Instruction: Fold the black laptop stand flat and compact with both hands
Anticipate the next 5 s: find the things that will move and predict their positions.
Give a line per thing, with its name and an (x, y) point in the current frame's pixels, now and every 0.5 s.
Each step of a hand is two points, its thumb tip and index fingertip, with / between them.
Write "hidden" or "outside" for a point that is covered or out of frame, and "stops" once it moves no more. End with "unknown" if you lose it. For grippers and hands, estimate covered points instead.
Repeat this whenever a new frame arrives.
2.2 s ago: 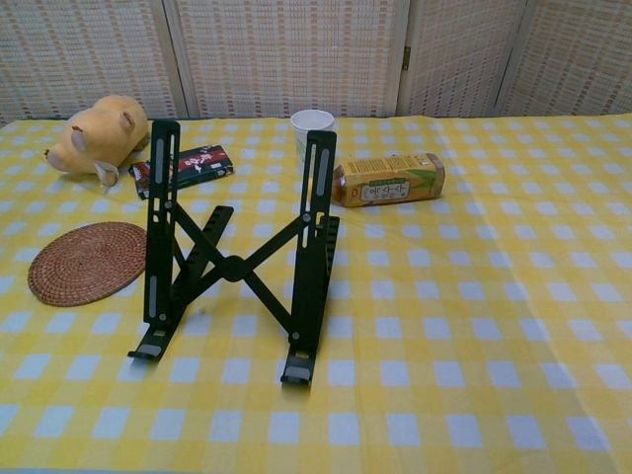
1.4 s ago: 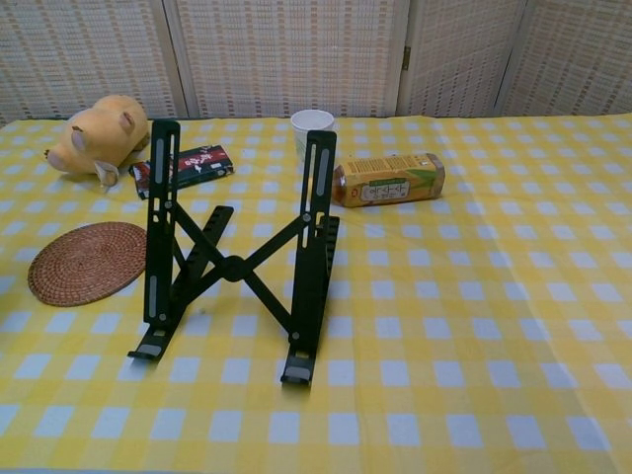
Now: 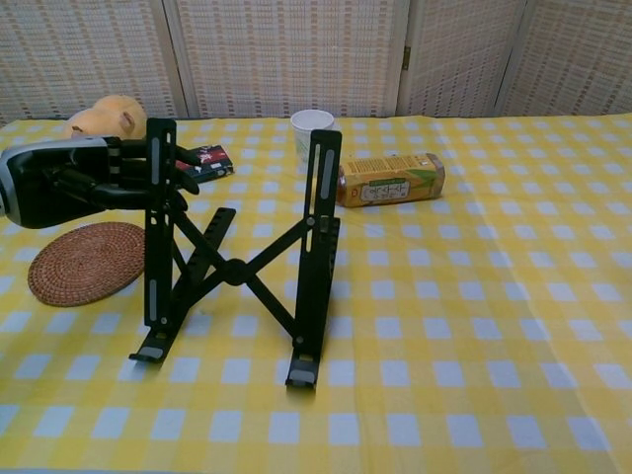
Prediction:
black laptop stand: (238, 260) (226, 269) (213, 280) (210, 284) (210, 284) (210, 284) (210, 286) (209, 287) (206, 289) stops
left robot hand: (166, 200)/(200, 162) (109, 233)/(173, 182) (75, 267)/(152, 206) (68, 277)/(149, 214) (79, 272)/(157, 210) (86, 269)/(165, 216) (85, 273)/(165, 216) (89, 315)/(160, 246) (109, 334)/(163, 268) (125, 334)/(164, 280) (131, 325)/(162, 284)
right robot hand: outside (592, 251)/(531, 151) (419, 271)/(355, 174) (331, 276)/(276, 181) (320, 277)/(277, 218) (317, 290)/(280, 261) (316, 297)/(287, 272) (316, 310)/(263, 272) (313, 294)/(257, 250) (310, 281)/(257, 236) (310, 284)/(260, 241)

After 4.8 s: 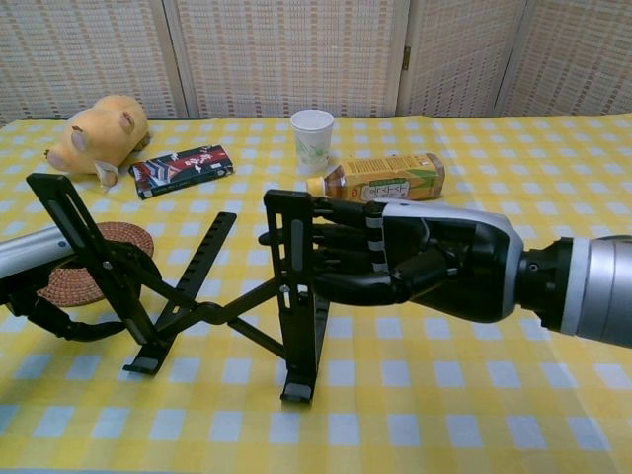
black laptop stand: (204, 290) (204, 290) (205, 291) (205, 292) (204, 293) (215, 284) (238, 280) (247, 301) stops
left robot hand: (129, 324)/(161, 282) (132, 326)/(163, 285) (135, 328)/(167, 290) (137, 324)/(172, 295) (129, 329)/(194, 310) (84, 299)/(121, 239) (60, 270)/(110, 213) (76, 253)/(127, 196) (124, 259)/(174, 198) (166, 269)/(218, 197) (187, 272)/(235, 204)
right robot hand: (310, 283)/(259, 240) (310, 285)/(262, 243) (310, 285)/(262, 244) (313, 286)/(266, 243) (314, 325)/(266, 256) (289, 269)/(268, 189) (316, 202)/(317, 133) (380, 169)/(376, 86) (402, 247)/(351, 146) (411, 267)/(347, 169) (413, 279)/(348, 192)

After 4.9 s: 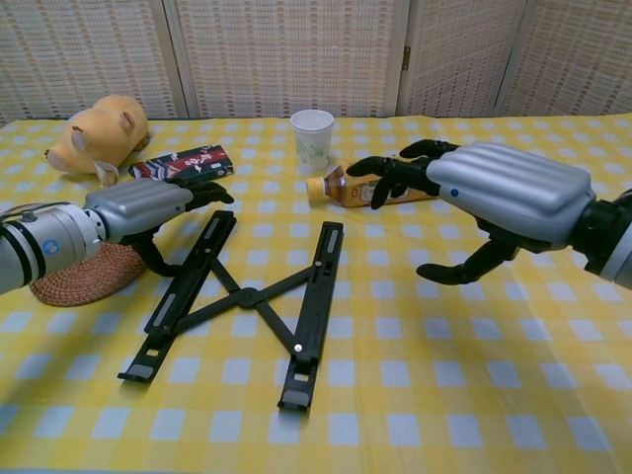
black laptop stand: (247, 301) (265, 308) (266, 308) (265, 307) (264, 308) (264, 313) (264, 316) (264, 316) (264, 316) (263, 316) (266, 311)
left robot hand: (185, 271)/(233, 201) (199, 276)/(241, 213) (196, 280)/(238, 215) (196, 281)/(237, 222) (203, 285)/(241, 229) (218, 296)/(255, 235) (202, 290)/(242, 211) (161, 261)/(200, 170) (140, 249)/(175, 158) (129, 248)/(163, 159) (128, 247)/(161, 157)
right robot hand: (417, 271)/(347, 172) (396, 312)/(353, 272) (360, 339)/(317, 302) (344, 339)/(301, 305) (328, 339)/(279, 300) (315, 338)/(265, 299) (309, 336)/(228, 275) (318, 347)/(205, 286) (324, 336)/(211, 300) (318, 340)/(207, 312) (310, 336)/(209, 308)

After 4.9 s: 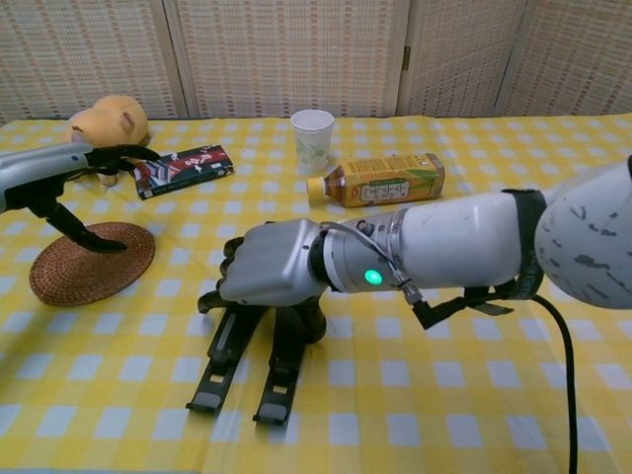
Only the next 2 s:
black laptop stand: (264, 314) (276, 299) (281, 306) (285, 312) (285, 312)
right robot hand: (311, 339)/(201, 310) (305, 324)/(239, 300) (408, 255)/(343, 179) (490, 199)/(426, 82) outside

